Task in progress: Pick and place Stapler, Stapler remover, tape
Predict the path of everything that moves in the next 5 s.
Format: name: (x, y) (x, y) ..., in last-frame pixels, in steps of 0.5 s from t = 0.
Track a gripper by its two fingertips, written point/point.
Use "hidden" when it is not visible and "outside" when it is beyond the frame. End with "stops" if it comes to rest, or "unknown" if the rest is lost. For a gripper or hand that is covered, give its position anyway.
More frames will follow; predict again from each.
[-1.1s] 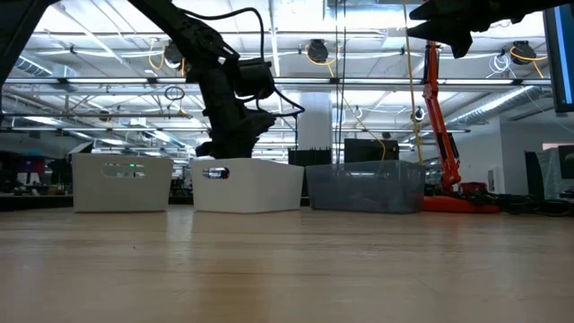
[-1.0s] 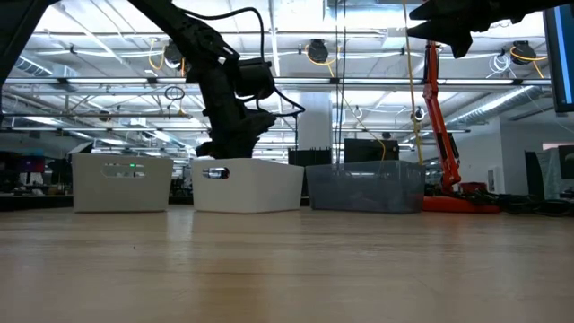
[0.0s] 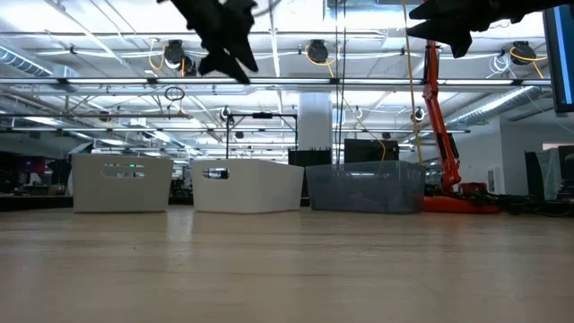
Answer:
robot's left gripper: (250, 86)/(257, 75) (242, 43)/(244, 27) (197, 48)/(196, 29) (152, 51)/(146, 29) (126, 61)/(118, 40) (123, 79)/(117, 61) (131, 71)/(123, 56) (133, 94)/(122, 81) stops
robot's right gripper: (409, 17)/(407, 32) (409, 17)/(407, 33) (414, 24)/(412, 40) (425, 35)/(423, 49) (438, 50)/(435, 64) (452, 81)/(449, 95) (451, 111)/(448, 124) (453, 116)/(449, 126) (452, 113)/(447, 121) (449, 102)/(443, 110) (449, 102)/(443, 109)

